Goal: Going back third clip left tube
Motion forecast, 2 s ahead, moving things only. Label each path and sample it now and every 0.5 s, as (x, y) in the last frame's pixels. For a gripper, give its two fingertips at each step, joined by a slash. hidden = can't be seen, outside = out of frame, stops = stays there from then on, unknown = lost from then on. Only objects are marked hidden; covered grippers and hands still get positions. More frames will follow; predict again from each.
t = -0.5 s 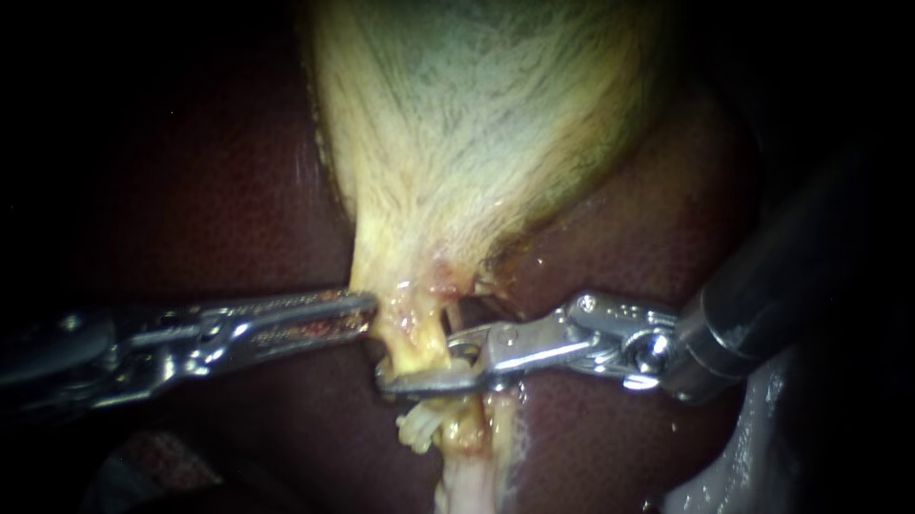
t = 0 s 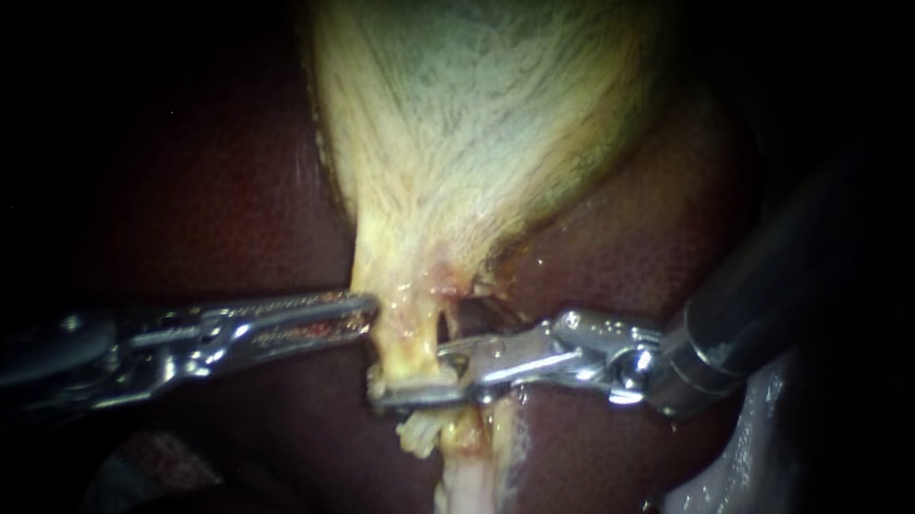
white surgical clip: (413, 381) (413, 374) (413, 367) (413, 365) (426, 362)
right gripper: (377, 377)/(372, 400) (411, 359)/(414, 409) (445, 341)/(456, 418) (508, 286)/(515, 370) (537, 266)/(542, 354)

